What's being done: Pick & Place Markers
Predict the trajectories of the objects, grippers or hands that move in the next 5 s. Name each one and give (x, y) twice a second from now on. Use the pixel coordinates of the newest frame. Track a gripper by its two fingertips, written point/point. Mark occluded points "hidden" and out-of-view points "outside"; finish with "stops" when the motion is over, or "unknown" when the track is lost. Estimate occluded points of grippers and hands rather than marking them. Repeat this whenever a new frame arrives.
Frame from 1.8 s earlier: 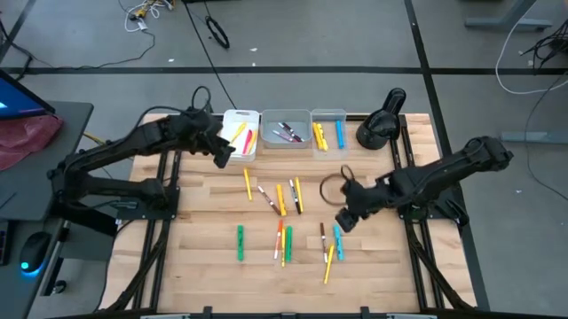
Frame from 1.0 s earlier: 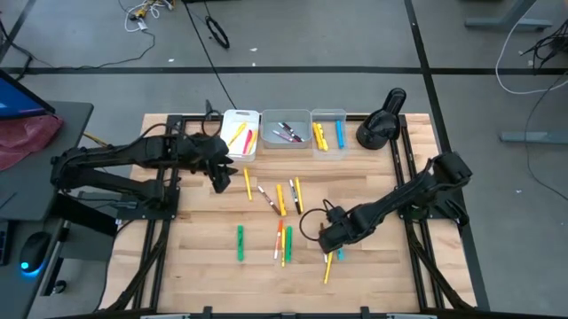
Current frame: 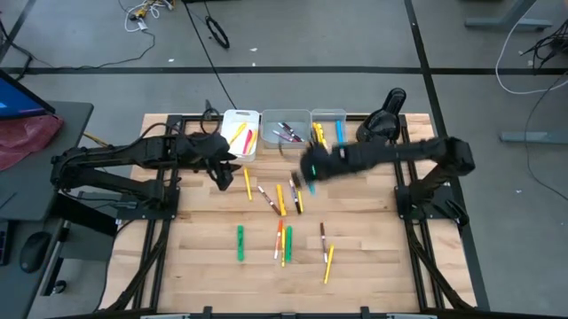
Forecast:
thick blue marker: (309, 175) (330, 118) (329, 126) (330, 132) (334, 134) stops
robot's left gripper: (237, 158)/(241, 166) (240, 134)/(246, 141) (235, 116)/(243, 121) (238, 119)/(245, 125) (241, 124)/(248, 131) (242, 154)/(246, 160) (236, 200)/(244, 203) (242, 220)/(253, 219) (242, 195)/(255, 192) (244, 186)/(252, 185) (243, 190)/(244, 191)
robot's right gripper: (305, 174)/(307, 173) (319, 115)/(321, 114) (320, 128)/(323, 127) (325, 133)/(330, 131) (308, 133)/(316, 130) (301, 177)/(305, 168) (320, 178)/(323, 168) (344, 173)/(347, 164) (353, 171)/(356, 162) stops

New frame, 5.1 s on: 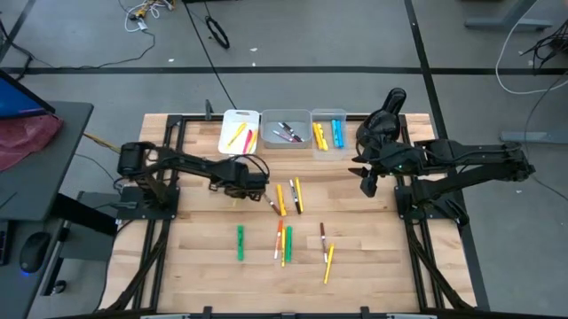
thin yellow marker: (240, 190) (238, 165) (237, 140) (237, 137) (238, 139) (238, 139) (238, 139) (238, 139) (238, 139) (238, 139) hidden
thick green marker: (240, 243) (240, 243) (240, 243) (240, 243) (240, 243) (240, 243) (240, 243) (240, 243) (240, 234) (265, 179) (286, 122)
robot's left gripper: (239, 191)/(240, 192) (239, 154)/(240, 154) (240, 135)/(241, 136) (238, 139)/(241, 140) (238, 141)/(246, 141) (236, 155)/(244, 156) (227, 222)/(237, 220) (235, 246)/(248, 244) (239, 232)/(242, 232) (264, 187)/(267, 186) (288, 122)/(289, 123)
robot's right gripper: (349, 169)/(352, 160) (333, 154)/(338, 146) (315, 147)/(321, 142) (315, 147)/(321, 143) (316, 144)/(322, 137) (329, 144)/(334, 134) (331, 144)/(333, 134) (331, 141)/(334, 132) (333, 144)/(336, 134) (332, 157)/(333, 147) (305, 156)/(307, 143)

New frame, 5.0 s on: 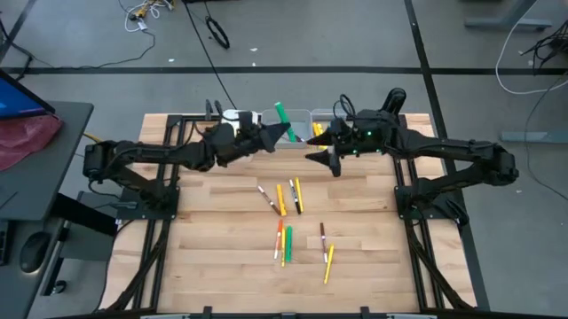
thick green marker: (286, 122) (283, 111) (285, 112) (289, 114) (316, 132) (325, 139) hidden (331, 134) stops
robot's left gripper: (288, 122)/(289, 123) (286, 112)/(287, 113) (287, 112)/(287, 113) (287, 112)/(288, 114) (290, 132)/(293, 137) (289, 146)/(291, 151) (274, 147)/(274, 154) stops
robot's right gripper: (305, 156)/(307, 143) (293, 131)/(299, 121) (285, 130)/(289, 124) (290, 128)/(291, 126) (318, 144)/(320, 143) (339, 158)/(341, 157) (335, 147)/(338, 146) (330, 141)/(332, 140) (330, 141)/(334, 140) (328, 140)/(336, 139) (313, 133)/(323, 130)

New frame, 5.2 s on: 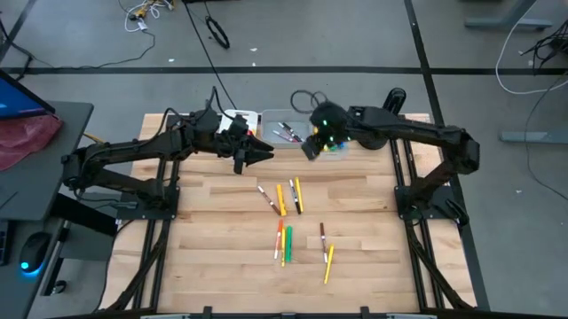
brown and white marker: (269, 200) (269, 200) (269, 200) (269, 200) (269, 200) (269, 200) (269, 200) (269, 200) (261, 203) (255, 204) (255, 204)
robot's left gripper: (273, 149)/(273, 155) (276, 159)/(277, 164) (260, 194)/(260, 195) (250, 203)/(255, 203) (261, 201)/(272, 200) (253, 198)/(261, 198) (256, 195)/(265, 194) (255, 192)/(265, 191) (254, 192)/(257, 193) (253, 193)/(258, 194) (249, 201)/(258, 205)
robot's right gripper: (306, 143)/(314, 136) (322, 165)/(327, 153) (345, 206)/(348, 194) (350, 220)/(354, 209) (347, 214)/(351, 203) stops

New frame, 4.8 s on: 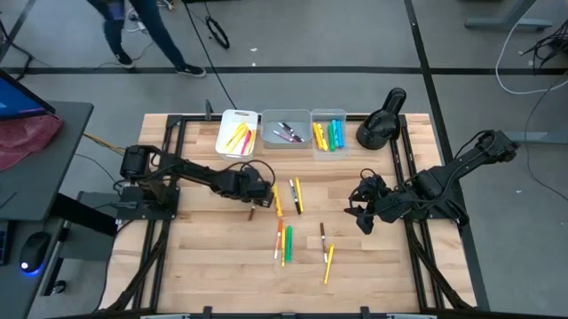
brown and white marker: (255, 204) (255, 204) (255, 204) (255, 204) (268, 182) (282, 138) (285, 127) stops
robot's left gripper: (250, 196)/(258, 199) (249, 205)/(257, 210) (250, 204)/(255, 207) (251, 210)/(253, 211) (265, 192)/(266, 193) (278, 136)/(279, 138) (275, 132)/(276, 133) (281, 128)/(281, 131) (282, 119)/(281, 128) (282, 108)/(289, 116) (274, 149)/(278, 154)
robot's right gripper: (345, 210)/(349, 199) (345, 210)/(349, 199) (345, 210)/(349, 199) (345, 211)/(349, 199) (345, 211)/(349, 199) (345, 209)/(350, 199) (341, 179)/(347, 174) (337, 159)/(343, 157) (336, 158)/(343, 156) (336, 169)/(342, 162) (337, 185)/(340, 176)

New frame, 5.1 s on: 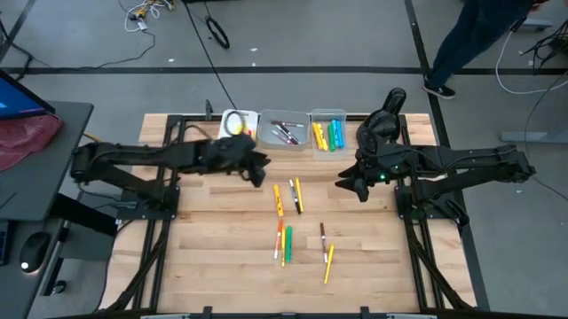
thick yellow marker: (279, 200) (279, 200) (279, 200) (279, 200) (279, 200) (279, 200) (279, 200) (279, 200) (279, 200) (279, 200) (266, 204)
black and white marker: (296, 197) (296, 197) (296, 197) (296, 197) (296, 197) (296, 197) (296, 197) (296, 197) (298, 196) (303, 194) (309, 192)
thin yellow marker: (299, 194) (299, 194) (299, 194) (299, 194) (299, 194) (299, 194) (299, 194) (300, 194) (308, 194) (318, 191) (252, 247)
robot's left gripper: (267, 155)/(271, 159) (235, 155)/(237, 158) (222, 160)/(224, 164) (222, 162)/(224, 166) (222, 162)/(224, 166) (222, 161)/(224, 164) (221, 160)/(223, 163) (221, 160)/(223, 163) (221, 160)/(223, 163) (222, 164)/(224, 168) (234, 162)/(235, 165)
robot's right gripper: (335, 184)/(338, 176) (307, 178)/(310, 171) (288, 192)/(295, 183) (301, 189)/(313, 182) (302, 197)/(315, 191) (300, 187)/(312, 184) (297, 189)/(306, 186) (296, 191)/(303, 188) (307, 193)/(308, 192) (315, 187)/(315, 187) (290, 165)/(290, 165)

